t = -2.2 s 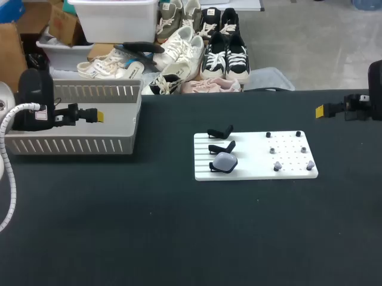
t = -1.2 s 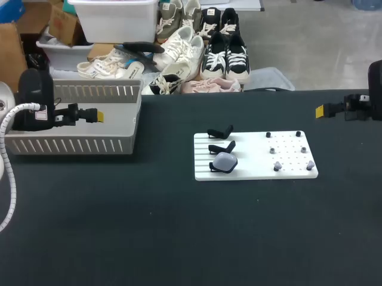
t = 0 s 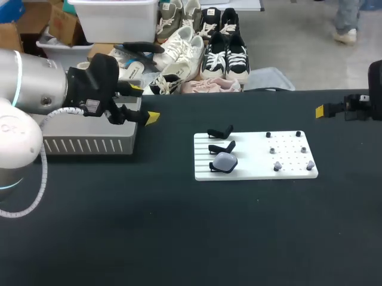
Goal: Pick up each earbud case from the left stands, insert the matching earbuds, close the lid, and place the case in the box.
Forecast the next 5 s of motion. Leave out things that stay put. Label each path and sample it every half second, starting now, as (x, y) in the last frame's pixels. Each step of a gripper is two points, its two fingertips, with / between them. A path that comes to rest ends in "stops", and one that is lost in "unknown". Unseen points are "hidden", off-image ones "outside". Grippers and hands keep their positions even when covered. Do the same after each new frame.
lavender earbud case: (224, 161) (224, 161) (224, 161) (224, 161) (224, 161) (224, 161) (224, 161) (224, 161) (225, 161) (225, 161) (224, 151)
robot's left gripper: (140, 94)/(156, 116) (155, 107)/(159, 132) (192, 129)/(190, 157) (203, 138)/(204, 165) (210, 152)/(211, 168) (215, 155)/(216, 168) (218, 154)/(219, 168) (218, 154)/(219, 168) (222, 159)/(222, 171) (222, 160)/(222, 167) (222, 151)/(222, 159)

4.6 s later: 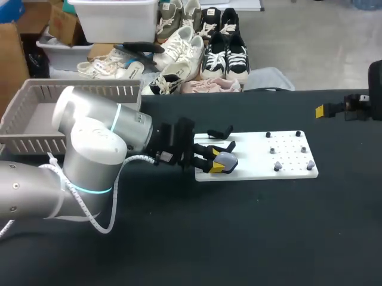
lavender earbud case: (225, 161) (224, 148) (228, 145) (231, 147) (232, 148) (232, 147) (234, 147) (240, 149) (242, 151) (241, 152) (237, 154)
robot's left gripper: (222, 160)/(222, 167) (222, 148)/(222, 156) (226, 144)/(226, 153) (229, 144)/(230, 154) (231, 145)/(230, 155) (231, 145)/(231, 155) (231, 145)/(230, 155) (240, 146)/(239, 156) (241, 149)/(240, 158) (240, 150)/(240, 159) (236, 152)/(236, 161)
robot's right gripper: (318, 114)/(345, 116) (318, 114)/(345, 116) (318, 114)/(345, 116) (318, 114)/(345, 116) (318, 114)/(345, 116) (318, 114)/(345, 116) (318, 114)/(345, 116) (318, 114)/(345, 116) (313, 117)/(339, 115) (298, 133)/(324, 125) (281, 148)/(307, 136)

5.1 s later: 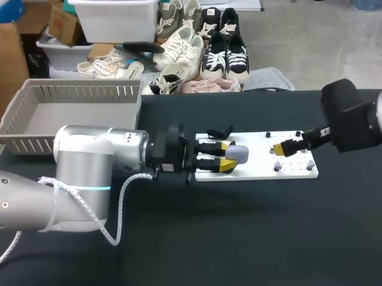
robot's right gripper: (277, 150)/(303, 138) (262, 158)/(288, 146) (249, 164)/(277, 152) (241, 165)/(269, 154) (239, 164)/(267, 152) (239, 162)/(267, 151) (239, 160)/(267, 149) (241, 146)/(269, 135) (271, 132)/(301, 118) (299, 154)/(334, 139) (298, 161)/(334, 147)

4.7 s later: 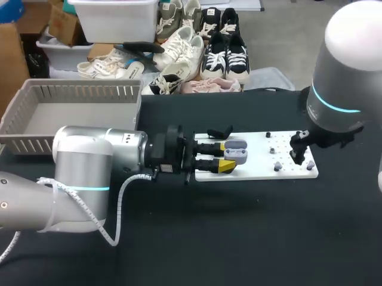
lavender earbud: (310, 165) (310, 165) (310, 165) (310, 165) (310, 165) (310, 165) (311, 165) (311, 165) (311, 165) (310, 152) (311, 150)
robot's right gripper: (302, 160)/(338, 144) (298, 166)/(330, 152) (301, 166)/(321, 157) (306, 169)/(321, 162) (306, 168)/(320, 162) (307, 168)/(320, 162) (309, 167)/(319, 163) (311, 167)/(316, 165) (310, 167)/(315, 164) (309, 153)/(315, 151) (316, 149)/(322, 147)

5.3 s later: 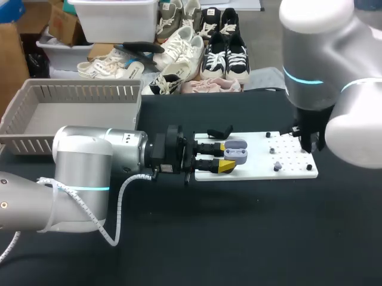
lavender earbud: (313, 148) (311, 148) (310, 148) (302, 153) (288, 154) (283, 153) (270, 145) (241, 147) stops
robot's right gripper: (312, 149)/(318, 148) (309, 150)/(315, 149) (307, 150)/(314, 150) (299, 154)/(306, 154) (284, 155)/(291, 156) (284, 155)/(291, 156) (272, 147)/(279, 148) (241, 148)/(248, 149) (238, 147)/(245, 148) stops

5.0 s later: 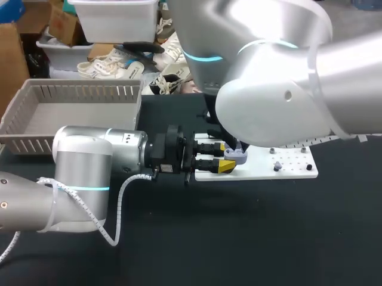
robot's right gripper: (238, 148)/(245, 148) (239, 147)/(245, 148) (239, 148)/(245, 149) (240, 150)/(246, 150) (240, 150)/(246, 151) (240, 150)/(246, 151) (240, 150)/(246, 151) (228, 149)/(257, 154) (221, 143)/(261, 150) (233, 133)/(273, 143) (249, 138)/(291, 151)

